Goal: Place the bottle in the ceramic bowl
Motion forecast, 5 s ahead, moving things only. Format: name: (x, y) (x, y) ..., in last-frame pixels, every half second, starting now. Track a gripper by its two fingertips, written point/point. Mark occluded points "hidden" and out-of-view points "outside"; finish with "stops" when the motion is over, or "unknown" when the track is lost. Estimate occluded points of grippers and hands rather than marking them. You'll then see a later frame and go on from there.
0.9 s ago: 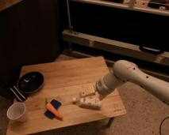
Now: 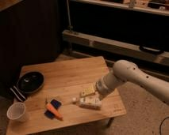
white-capped plastic bottle: (88, 103) (88, 103) (88, 103) (88, 103) (88, 103) (87, 105) (86, 109) (89, 108) (89, 108) (88, 109) (89, 107)
robot's right gripper: (97, 98)/(81, 97) (97, 98)/(81, 97) (97, 98)/(81, 97) (90, 89)/(75, 99) (88, 88)/(74, 101) (87, 94)/(75, 108) (89, 99)/(81, 115) (90, 94)/(83, 109) (85, 101)/(83, 105) (87, 100)/(82, 110) (87, 102)/(82, 111)

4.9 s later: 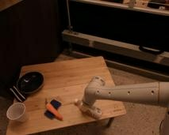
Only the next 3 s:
white-capped plastic bottle: (89, 109) (88, 100) (75, 85) (57, 77) (39, 72) (20, 72) (23, 74)
robot's right gripper: (87, 101)/(82, 112) (84, 96)/(83, 97) (71, 83)/(70, 83) (52, 75)/(52, 76) (33, 72)/(32, 73) (17, 70)/(13, 77) (23, 68)/(17, 81)

